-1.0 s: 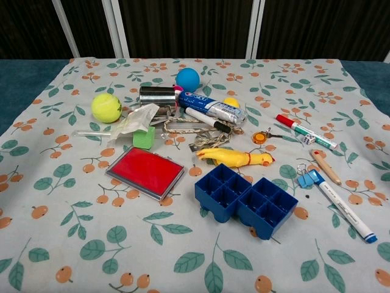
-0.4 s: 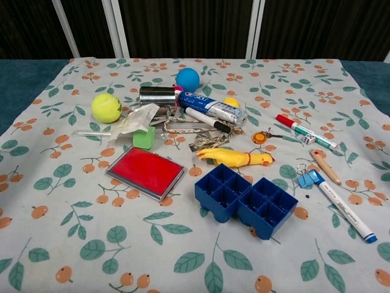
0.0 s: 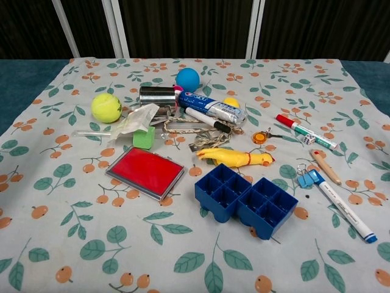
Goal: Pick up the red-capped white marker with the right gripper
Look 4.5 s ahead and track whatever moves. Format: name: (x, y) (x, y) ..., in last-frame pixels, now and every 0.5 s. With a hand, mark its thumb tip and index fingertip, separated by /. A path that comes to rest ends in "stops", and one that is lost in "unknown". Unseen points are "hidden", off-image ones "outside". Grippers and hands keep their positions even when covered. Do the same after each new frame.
red-capped white marker: (307, 132) (307, 132) (307, 132) (307, 132) (307, 132) (307, 132) (307, 132) (302, 129) (295, 98) (308, 35)
right robot hand: outside outside (330, 137)/(331, 117) (320, 141)/(323, 126) (318, 142)/(323, 131) (317, 143)/(325, 135) (318, 144)/(327, 137) (314, 140)/(324, 134) (308, 111)/(319, 106) (316, 51)/(323, 41)

